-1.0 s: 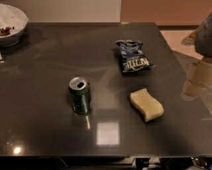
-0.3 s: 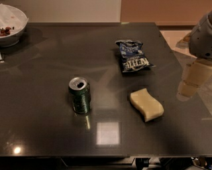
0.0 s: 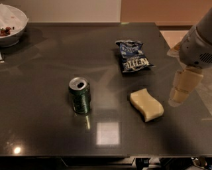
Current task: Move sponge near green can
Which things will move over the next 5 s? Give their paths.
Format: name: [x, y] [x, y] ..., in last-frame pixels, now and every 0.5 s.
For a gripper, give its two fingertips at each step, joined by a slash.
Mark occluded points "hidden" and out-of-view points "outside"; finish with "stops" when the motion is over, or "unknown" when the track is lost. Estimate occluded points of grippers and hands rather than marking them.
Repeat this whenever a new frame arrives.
yellow sponge: [147, 105] [147, 105] [147, 105] [147, 105] [146, 105] [145, 106] [141, 101] [131, 97] [121, 97] [113, 101] [109, 104]
robot gripper: [168, 53]/[173, 105] [160, 65]/[165, 115] [154, 75]/[159, 125] [153, 79]/[159, 129] [152, 86]/[156, 126] [150, 93]/[152, 120] [146, 92]/[148, 112] [135, 88]/[138, 107] [125, 88]/[129, 107] [118, 91]/[122, 111] [113, 95]/[118, 115]

